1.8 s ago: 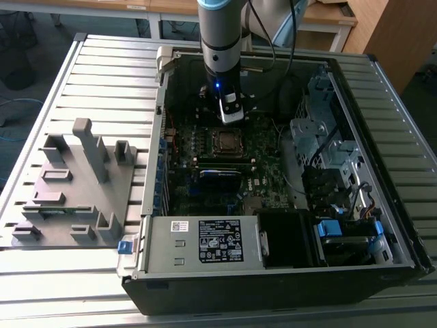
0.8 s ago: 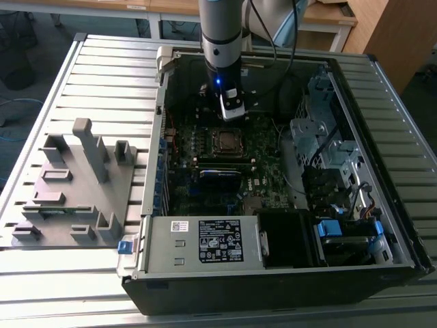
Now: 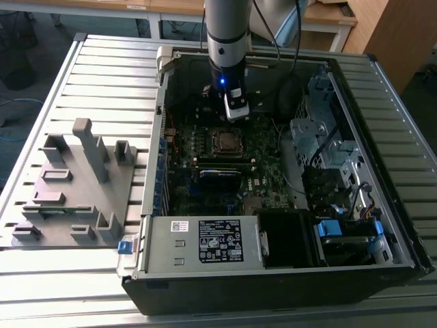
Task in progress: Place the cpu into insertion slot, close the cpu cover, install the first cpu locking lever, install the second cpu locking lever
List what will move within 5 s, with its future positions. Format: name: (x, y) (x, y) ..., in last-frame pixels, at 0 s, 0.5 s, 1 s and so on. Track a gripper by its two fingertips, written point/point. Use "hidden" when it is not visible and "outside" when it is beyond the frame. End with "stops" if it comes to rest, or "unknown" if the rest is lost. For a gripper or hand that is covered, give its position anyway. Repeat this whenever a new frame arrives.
black robot gripper: (225, 129)/(229, 128) (225, 131)/(229, 130) (225, 133)/(229, 132) (225, 135)/(229, 135) stops

